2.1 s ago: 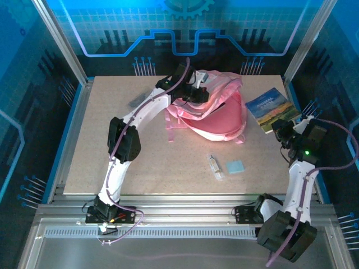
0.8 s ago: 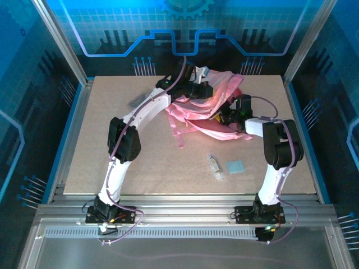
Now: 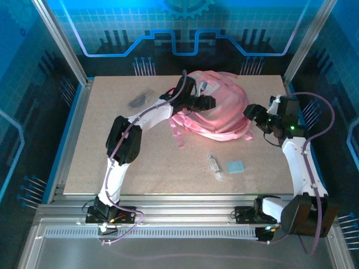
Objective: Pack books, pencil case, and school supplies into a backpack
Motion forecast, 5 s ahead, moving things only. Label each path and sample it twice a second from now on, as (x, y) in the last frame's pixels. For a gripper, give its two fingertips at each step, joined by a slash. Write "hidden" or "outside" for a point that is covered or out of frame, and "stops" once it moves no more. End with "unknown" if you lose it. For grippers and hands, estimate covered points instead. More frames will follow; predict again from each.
robot's left gripper: (210, 104)/(216, 103) (179, 118)/(186, 113) (176, 116)/(179, 113) (178, 113)/(178, 113) (182, 113)/(182, 113) (184, 114)/(184, 114) (186, 114)/(186, 114) (185, 111)/(185, 111) (178, 100)/(184, 93) (178, 122)/(183, 112) (190, 114)/(190, 114)
robot's right gripper: (248, 109)/(258, 117) (219, 124)/(229, 130) (202, 132)/(212, 136) (185, 132)/(191, 133) (187, 128)/(195, 129) (193, 126)/(193, 126) (200, 131)/(201, 131) (222, 137)/(222, 137) (216, 133)/(216, 133) (193, 124)/(193, 124) (197, 129)/(197, 129)

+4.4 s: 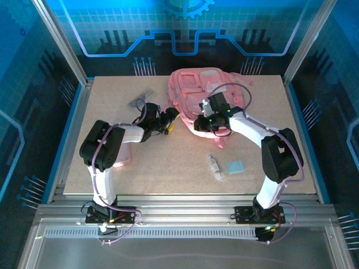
pink backpack: (206, 102) (206, 101) (206, 100) (204, 100) (197, 102) stops
robot's left gripper: (173, 122)/(179, 112) (189, 114)/(189, 114) (186, 113)/(186, 113) (174, 107)/(179, 101) (171, 122)/(179, 112) (174, 123)/(175, 121) stops
robot's right gripper: (196, 125)/(196, 125) (194, 127)/(194, 127) (214, 128)/(214, 128) (222, 126)/(222, 126) (184, 122)/(184, 122) (188, 133)/(188, 133) (215, 135)/(215, 135) (194, 131)/(199, 130) (184, 127)/(190, 127) (183, 127)/(185, 127) (189, 130)/(190, 130)

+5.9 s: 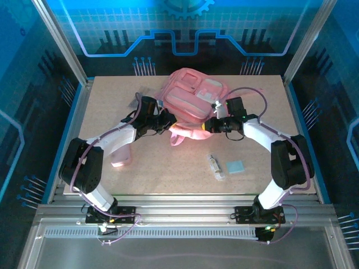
robot's left gripper: (175, 117)/(175, 117) (172, 121)/(172, 121) (174, 118)/(174, 118) (163, 123)/(172, 110) (179, 132)/(183, 123) (179, 128)/(179, 128) (176, 127)/(176, 127) (172, 133)/(177, 126) (164, 129)/(173, 123) (165, 125)/(173, 119) (163, 118)/(172, 114)
robot's right gripper: (207, 125)/(207, 125) (203, 134)/(203, 134) (207, 126)/(207, 126) (197, 133)/(197, 133) (194, 136)/(194, 136) (208, 135)/(208, 135) (232, 122)/(232, 122) (229, 119)/(237, 121) (218, 106)/(228, 107) (210, 111)/(218, 114) (207, 122)/(215, 125)

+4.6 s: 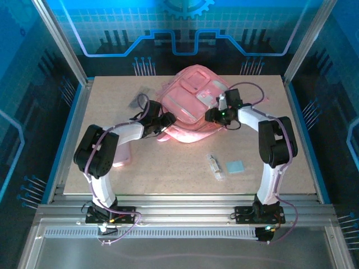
robot's left gripper: (166, 123)/(173, 118) (161, 118)/(171, 114) (186, 110)/(197, 110) (198, 121)/(209, 121) (195, 125)/(205, 122) (194, 123)/(201, 120) (195, 123)/(199, 121) (197, 120)/(198, 120) (190, 124)/(190, 124) (168, 124)/(168, 124) (192, 117)/(192, 117)
robot's right gripper: (207, 116)/(215, 119) (216, 117)/(225, 120) (231, 116)/(238, 123) (229, 119)/(229, 119) (221, 120)/(221, 120) (220, 120)/(220, 120) (220, 120)/(220, 120) (219, 120)/(219, 121) (220, 121)/(220, 122) (223, 121)/(224, 121) (232, 106)/(238, 113)

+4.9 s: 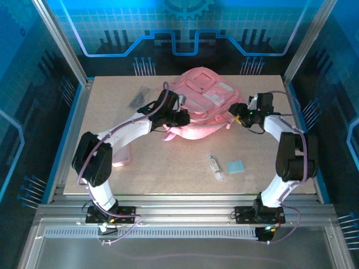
pink backpack: (201, 103) (205, 104) (208, 104) (208, 105) (208, 105) (208, 104) (209, 105) (209, 106) (207, 107) stops
robot's left gripper: (187, 117)/(187, 117) (208, 118)/(208, 118) (206, 123)/(206, 123) (171, 113)/(171, 113) (193, 115)/(193, 115) (208, 116)/(208, 116) (203, 121)/(203, 121) (176, 105)/(176, 105) (165, 102)/(176, 100) (127, 122)/(147, 119) (105, 141)/(123, 134)
robot's right gripper: (231, 109)/(237, 116) (218, 114)/(224, 122) (216, 120)/(216, 120) (221, 119)/(221, 119) (236, 106)/(241, 114) (222, 108)/(227, 119) (216, 117)/(217, 117) (218, 118)/(218, 119) (213, 114)/(216, 119) (204, 115)/(218, 124) (210, 117)/(226, 124)

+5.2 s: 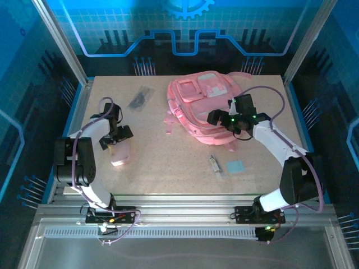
pink pencil case: (119, 146) (123, 142) (126, 142) (130, 144) (129, 144) (128, 143) (128, 142) (128, 143) (151, 114) (172, 118) (174, 119)
robot's left gripper: (107, 143)/(125, 136) (111, 141)/(128, 133) (117, 140)/(135, 134) (121, 139)/(139, 138) (119, 137)/(138, 138) (114, 136)/(134, 137) (117, 140)/(135, 141) (119, 140)/(135, 141) (142, 115)/(155, 106) (165, 118)/(173, 105) (167, 120)/(175, 106)
robot's right gripper: (212, 117)/(228, 124) (212, 116)/(228, 123) (209, 118)/(226, 124) (209, 117)/(227, 123) (209, 116)/(227, 122) (208, 117)/(226, 122) (208, 116)/(226, 122) (209, 116)/(226, 122) (193, 121)/(207, 123) (174, 128)/(188, 124) (179, 124)/(183, 123)

